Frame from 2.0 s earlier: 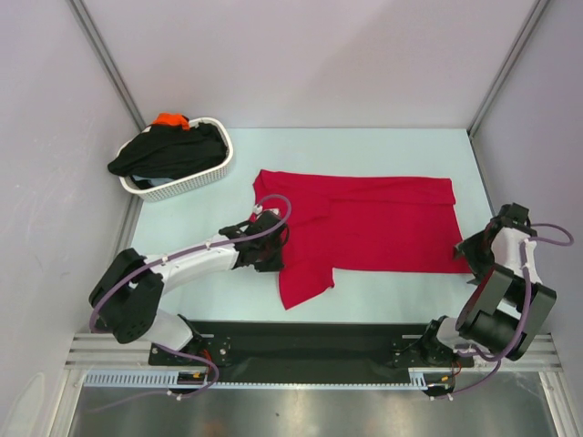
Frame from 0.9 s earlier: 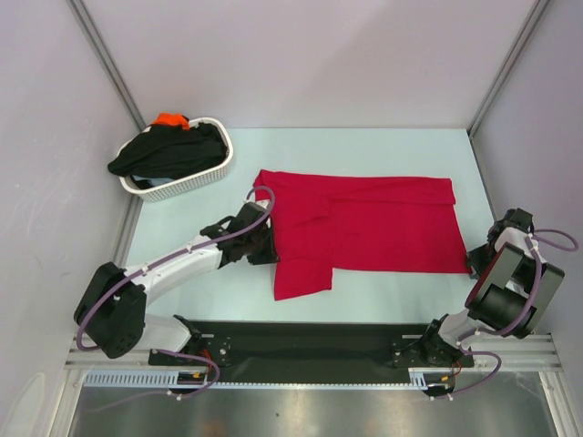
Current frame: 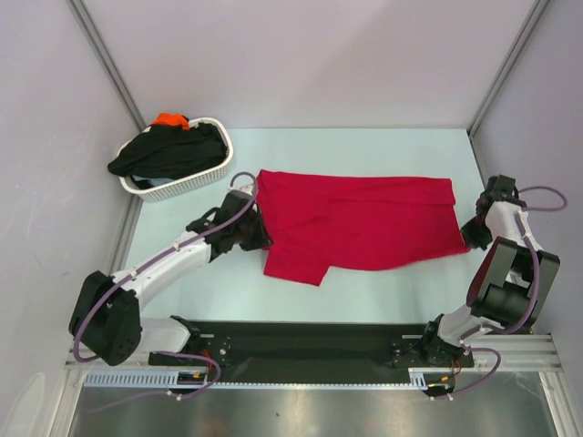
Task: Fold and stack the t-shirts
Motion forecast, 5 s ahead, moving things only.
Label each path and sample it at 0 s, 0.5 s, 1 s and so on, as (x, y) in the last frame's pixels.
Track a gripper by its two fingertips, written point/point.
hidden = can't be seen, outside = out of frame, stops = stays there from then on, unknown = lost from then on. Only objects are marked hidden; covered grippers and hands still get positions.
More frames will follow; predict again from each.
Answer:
red t-shirt: (353, 223) (355, 207) (353, 204) stops
robot's left gripper: (271, 242)/(271, 242) (275, 201)/(275, 201) (274, 184)/(274, 184) (271, 185)/(271, 185) (265, 189)/(272, 186) (252, 193)/(262, 191) (263, 209)/(272, 206) (265, 210)/(273, 208) (267, 215)/(274, 213) stops
robot's right gripper: (470, 247)/(470, 247) (469, 219)/(469, 219) (465, 209)/(465, 209) (463, 205)/(463, 205) (460, 190)/(470, 197) (427, 194)/(440, 203) (360, 211)/(361, 212) (341, 211)/(341, 211) (337, 211)/(337, 211) (338, 198)/(338, 198) (364, 193)/(368, 197)

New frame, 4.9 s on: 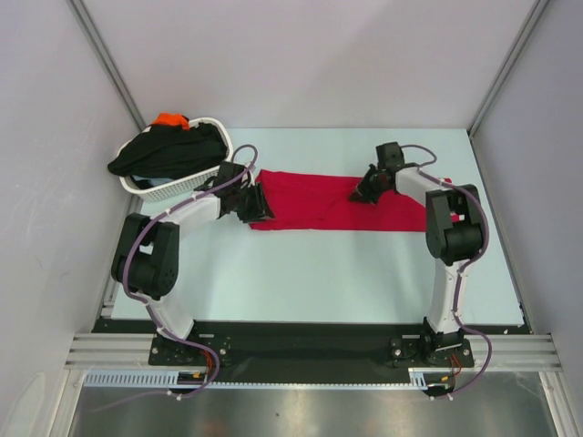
red t-shirt: (353, 203) (353, 203) (353, 203) (353, 203) (355, 203) (358, 202) (355, 204) (339, 209) (318, 226) (310, 236) (310, 236)
robot's left gripper: (266, 219)/(273, 217) (263, 222)/(271, 219) (248, 212)/(265, 208) (250, 237)/(267, 226) (256, 229)/(267, 218) (264, 195)/(264, 195) (282, 153)/(282, 153) (256, 151)/(274, 147) (237, 145)/(255, 142) (232, 231)/(251, 227) (245, 281)/(263, 274)
robot's right gripper: (350, 198)/(352, 199) (444, 202)/(450, 210) (447, 225)/(459, 243) (446, 225)/(454, 238) (448, 229)/(448, 229) (443, 245)/(443, 245) (400, 273)/(400, 273) (350, 292)/(350, 292) (292, 306)/(292, 306) (257, 298)/(278, 298) (324, 306)/(341, 308)

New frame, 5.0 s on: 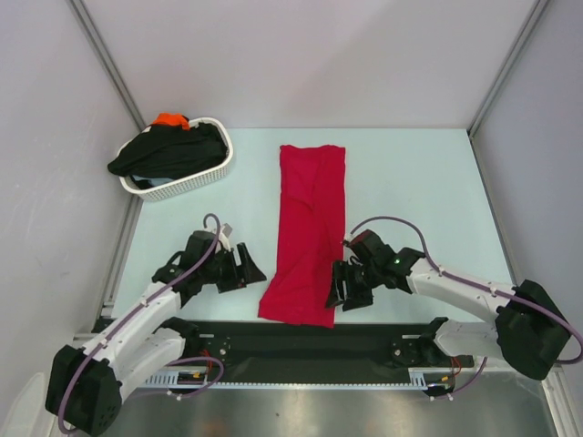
red t-shirt: (310, 236) (310, 236) (310, 236) (310, 236) (310, 237) (313, 242) (314, 243) (314, 243) (314, 242) (314, 227) (314, 211)
robot's left gripper: (246, 284)/(265, 277) (257, 301)/(275, 297) (258, 303)/(274, 299) (256, 305)/(271, 300) (255, 306)/(272, 300) (267, 320)/(284, 315) (270, 329)/(285, 326) (275, 328)/(286, 326) (282, 317)/(282, 317) (283, 294)/(283, 294) (287, 234)/(287, 234)
robot's right gripper: (326, 307)/(342, 308) (335, 318)/(343, 319) (328, 323)/(335, 327) (326, 320)/(332, 324) (336, 324)/(336, 324) (348, 333)/(348, 333) (350, 335)/(350, 335) (349, 335)/(349, 335) (345, 326)/(345, 326) (344, 303)/(344, 303) (345, 235)/(345, 235)

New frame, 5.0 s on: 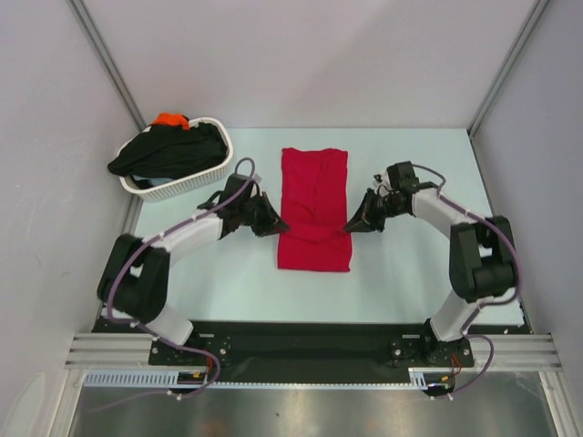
robot's left gripper: (288, 229)/(288, 229) (288, 212)/(288, 212) (286, 211)/(287, 210) (268, 199)/(280, 194) (288, 235)/(298, 233) (294, 213)/(303, 211) (277, 164)/(293, 163) (297, 233)/(305, 230) (296, 249)/(302, 246) (305, 246)/(312, 244) (283, 271)/(291, 267)
robot's right gripper: (344, 231)/(344, 231) (341, 216)/(341, 216) (342, 212)/(343, 213) (357, 184)/(367, 190) (317, 230)/(329, 231) (319, 215)/(332, 216) (336, 189)/(355, 193) (333, 231)/(336, 233) (335, 256)/(336, 258) (317, 246)/(319, 248) (347, 272)/(349, 274)

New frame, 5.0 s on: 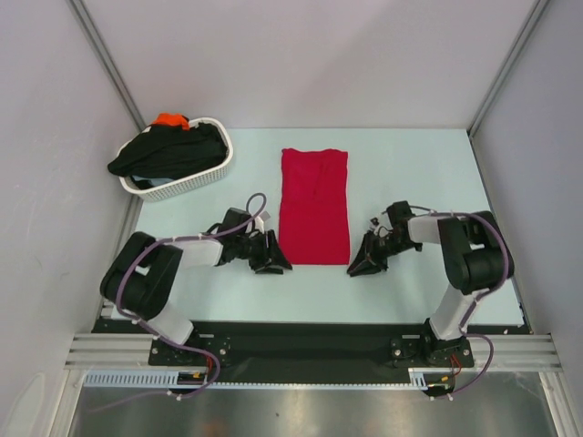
robot's left gripper: (283, 271)/(291, 267) (291, 226)/(299, 222) (287, 211)/(294, 207) (291, 250)/(297, 246) (276, 271)/(284, 265) (263, 278)/(271, 266) (269, 274)/(273, 263) (274, 266)/(277, 256) (277, 259)/(279, 253) stops
robot's right gripper: (347, 272)/(350, 274) (329, 218)/(332, 223) (343, 198)/(345, 203) (330, 226)/(334, 229) (357, 254)/(364, 260) (344, 261)/(355, 272) (350, 249)/(361, 260) (343, 259)/(353, 272) (341, 257)/(349, 271) (340, 253)/(345, 266) (344, 258)/(345, 262)

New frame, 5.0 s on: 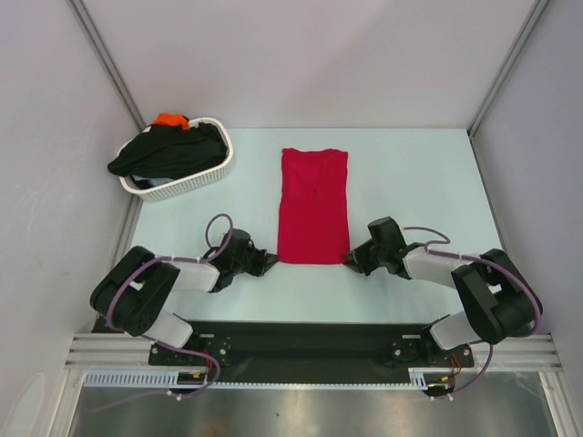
red t-shirt: (314, 208) (314, 210) (309, 233) (310, 249) (312, 227) (312, 221) (312, 216) (312, 214) stops
robot's left gripper: (278, 257)/(278, 257) (278, 261)/(278, 261) (269, 287)/(269, 287) (264, 302)/(264, 302) (280, 242)/(280, 242) (283, 198)/(283, 198) (290, 181)/(290, 181) (284, 180)/(284, 180) (284, 180)/(284, 180) (277, 176)/(284, 168) (295, 177)/(300, 174)
robot's right gripper: (344, 258)/(345, 262) (346, 262)/(346, 262) (344, 289)/(344, 289) (342, 308)/(342, 308) (342, 245)/(342, 245) (340, 209)/(340, 209) (342, 193)/(342, 193) (343, 192)/(343, 192) (344, 190)/(344, 190) (354, 178)/(361, 184) (331, 182)/(334, 185)

